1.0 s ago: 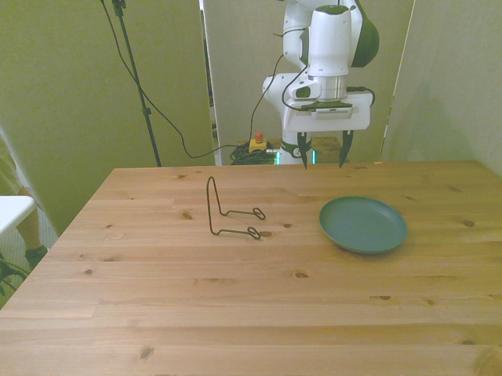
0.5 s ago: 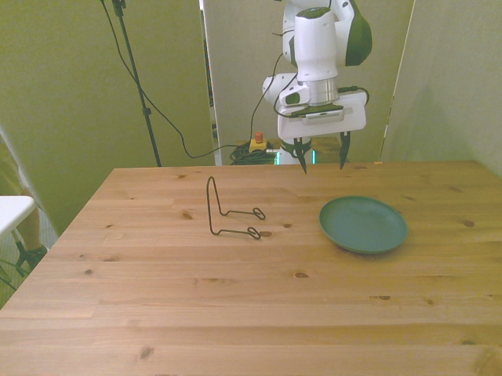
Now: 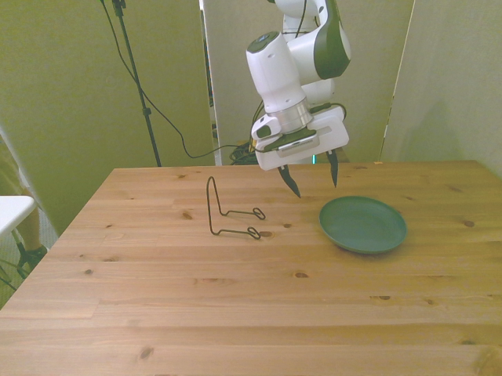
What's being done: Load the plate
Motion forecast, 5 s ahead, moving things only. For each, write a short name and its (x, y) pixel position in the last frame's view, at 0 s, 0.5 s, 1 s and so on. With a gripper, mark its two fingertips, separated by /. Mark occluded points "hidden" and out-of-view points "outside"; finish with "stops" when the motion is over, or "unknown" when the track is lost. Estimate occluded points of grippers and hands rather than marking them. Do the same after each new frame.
green plate: (363, 225) (363, 225) (363, 225) (363, 225) (363, 225) (363, 225) (351, 213) (307, 177) (251, 156) (218, 151) (212, 158)
robot gripper: (300, 197)/(336, 187) (296, 217)/(332, 205) (308, 226)/(343, 214) (314, 230)/(343, 220) (318, 230)/(336, 223) (322, 229)/(330, 226) (311, 213)/(314, 211) (269, 162)/(273, 161) (222, 130)/(225, 130) (195, 118)/(199, 119) (192, 122)/(196, 123)

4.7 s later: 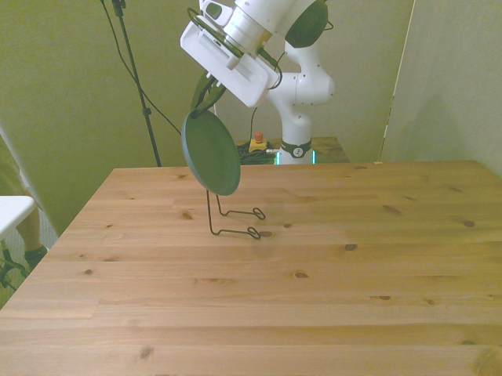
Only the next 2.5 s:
green plate: (211, 153) (212, 162) (213, 172) (214, 181) (220, 190) (221, 193)
robot gripper: (191, 117)/(195, 118) (193, 125)/(197, 127) (196, 133)/(200, 135) (199, 142)/(203, 143) (202, 154)/(206, 156) (204, 157)/(208, 159)

